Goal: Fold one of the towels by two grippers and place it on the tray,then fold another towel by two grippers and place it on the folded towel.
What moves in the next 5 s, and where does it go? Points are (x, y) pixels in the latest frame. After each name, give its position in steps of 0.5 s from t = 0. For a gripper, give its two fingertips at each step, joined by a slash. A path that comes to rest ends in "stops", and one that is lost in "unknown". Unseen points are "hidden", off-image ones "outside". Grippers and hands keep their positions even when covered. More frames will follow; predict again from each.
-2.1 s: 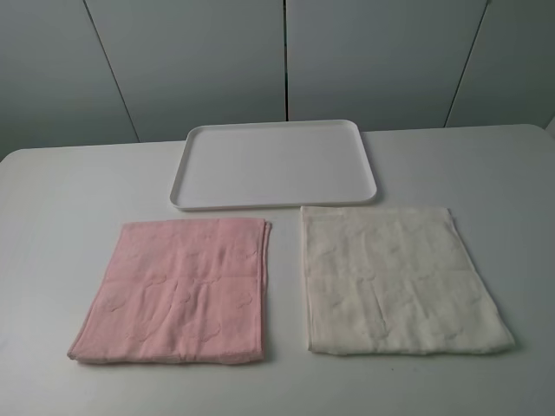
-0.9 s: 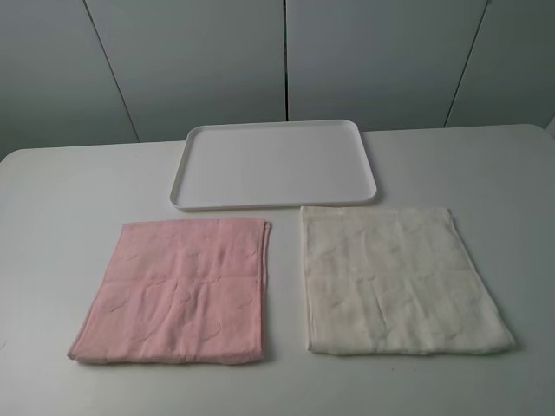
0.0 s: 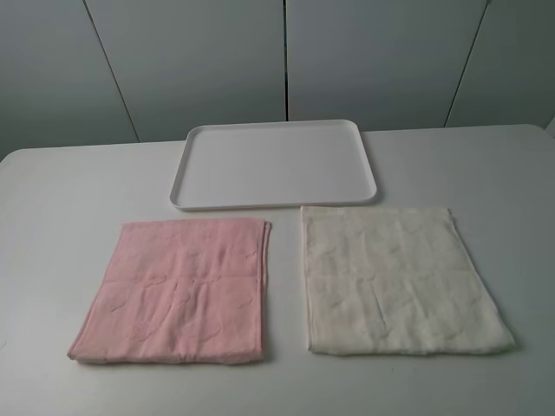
left gripper: outside outside (28, 243)/(13, 185) (43, 288)/(31, 235) (59, 332)/(50, 285) (73, 374)/(66, 331) (71, 390)/(67, 345) stops
right gripper: outside (524, 172)/(553, 126) (378, 173)/(418, 120) (342, 234)/(367, 189) (306, 294)/(317, 258) (274, 347)/(272, 320) (269, 354)/(268, 326) (264, 374)/(265, 339) (260, 396)/(261, 352) (255, 400)/(257, 356) (251, 374)/(253, 350)

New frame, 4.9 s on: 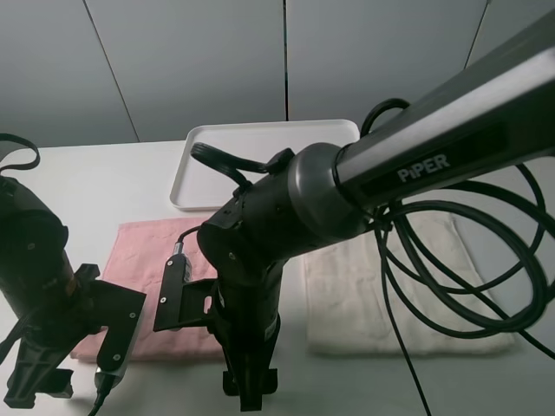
pink towel: (179, 291) (183, 291) (186, 290) (188, 291) (192, 287) (196, 266) (199, 246) (203, 243) (206, 240) stops
left gripper: (72, 394)/(68, 348) (77, 390)/(74, 345) (89, 376)/(88, 339) (102, 353)/(102, 336) (114, 331)/(114, 325) (117, 289)/(116, 283) (118, 249)/(117, 242) (125, 237)/(123, 231) (130, 227)/(129, 221) (121, 226)/(129, 213) (99, 219)/(136, 217)
right gripper: (251, 387)/(254, 352) (251, 354)/(252, 347) (250, 352)/(251, 346) (249, 351)/(250, 345) (248, 338)/(249, 332) (250, 295)/(251, 289) (255, 255)/(256, 249) (256, 238)/(257, 232) (257, 222)/(257, 216) (255, 228)/(243, 205) (269, 236)/(290, 208)

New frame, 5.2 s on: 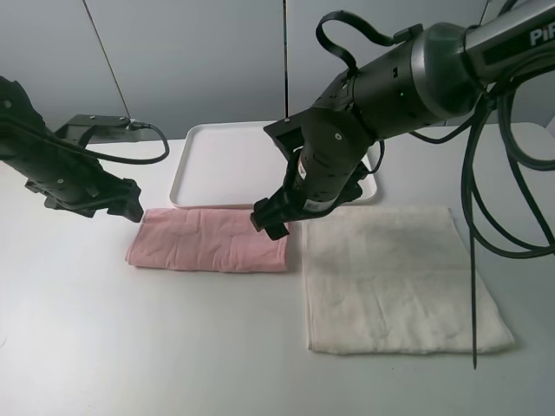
pink towel: (209, 241) (209, 241) (209, 241) (209, 241) (206, 243) (203, 245) (202, 246) (201, 247) (201, 247) (199, 245) (182, 246)
left gripper: (90, 216)/(140, 221) (90, 237)/(140, 238) (92, 245)/(140, 243) (94, 247)/(141, 245) (87, 252)/(136, 251) (80, 257)/(131, 258) (79, 257)/(129, 259) stops
right gripper: (277, 239)/(316, 211) (273, 252)/(319, 220) (267, 249)/(314, 220) (263, 245)/(310, 220) (259, 251)/(308, 225) (256, 257)/(304, 231) (255, 256)/(296, 236) (255, 254)/(289, 241) (262, 249)/(269, 245) (258, 243)/(264, 240) (219, 230)/(225, 227)

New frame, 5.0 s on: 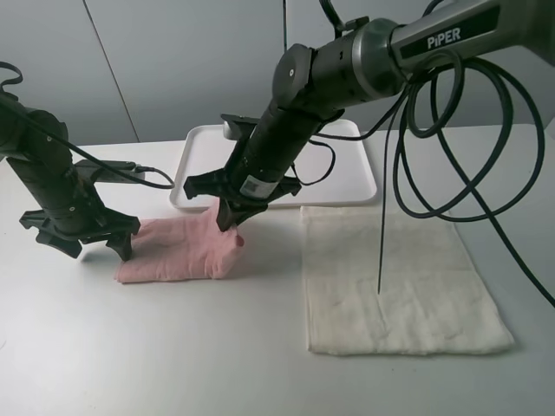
pink towel: (184, 246) (167, 249) (164, 250) (162, 252) (160, 253) (156, 256) (155, 255) (154, 252) (154, 250) (153, 250) (153, 243)
left gripper: (76, 257)/(127, 261) (76, 257)/(127, 261) (76, 258)/(126, 261) (74, 259)/(125, 262) (73, 260)/(123, 263) (60, 228)/(111, 236) (54, 190)/(106, 198) (54, 190)/(106, 198) (55, 190)/(107, 198) (58, 190)/(109, 198) (60, 191)/(111, 199)
right gripper: (223, 231)/(229, 228) (181, 227)/(187, 226) (161, 233)/(167, 233) (155, 233)/(161, 233) (148, 233)/(154, 234) (147, 232)/(154, 234) (137, 227)/(152, 234) (128, 220)/(154, 233) (166, 227)/(196, 237) (170, 245)/(197, 253) (162, 240)/(180, 248)

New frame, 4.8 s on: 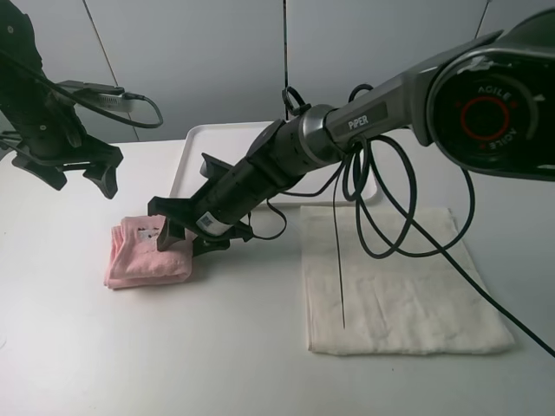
pink towel: (150, 251) (157, 230) (164, 209) (185, 191) (224, 176) (264, 160) (270, 159) stops
left gripper: (60, 191)/(111, 198) (61, 191)/(112, 199) (63, 191)/(113, 199) (63, 192)/(113, 200) (62, 193)/(113, 201) (62, 195)/(112, 203) (65, 197)/(115, 204) (73, 199)/(123, 204) (140, 224)/(174, 214) (215, 251)/(232, 225) (247, 277)/(261, 251)
right gripper: (159, 250)/(179, 258) (166, 226)/(182, 232) (174, 202)/(184, 205) (194, 182)/(204, 185) (228, 168)/(248, 175) (262, 153)/(292, 164) (302, 107)/(344, 106) (363, 144)/(414, 133) (445, 229)/(479, 181) (529, 319)/(543, 231) (542, 346)/(548, 268)

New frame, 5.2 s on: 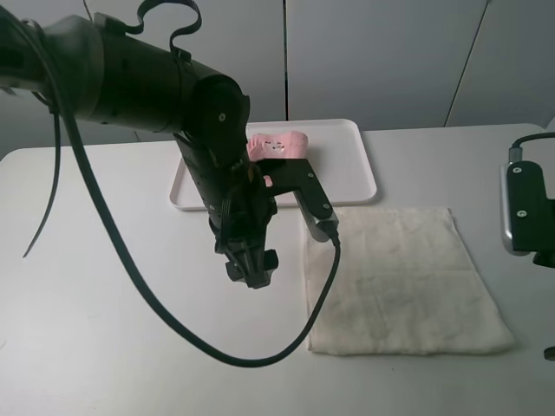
left gripper: (258, 287)/(272, 262) (266, 296)/(281, 272) (264, 296)/(278, 273) (262, 296)/(277, 273) (261, 296)/(276, 274) (261, 296)/(276, 274) (260, 295)/(275, 273) (259, 295)/(274, 273) (266, 301)/(279, 279) (298, 335)/(303, 308) (340, 382)/(333, 347)
right gripper: (545, 354)/(551, 282) (511, 372)/(519, 313) (535, 399)/(537, 342) (522, 387)/(526, 335) (509, 376)/(514, 329) (501, 366)/(508, 322) (503, 367)/(511, 322) (507, 375)/(511, 330) (508, 377)/(509, 333) (507, 375)/(508, 331) (506, 374)/(507, 330)

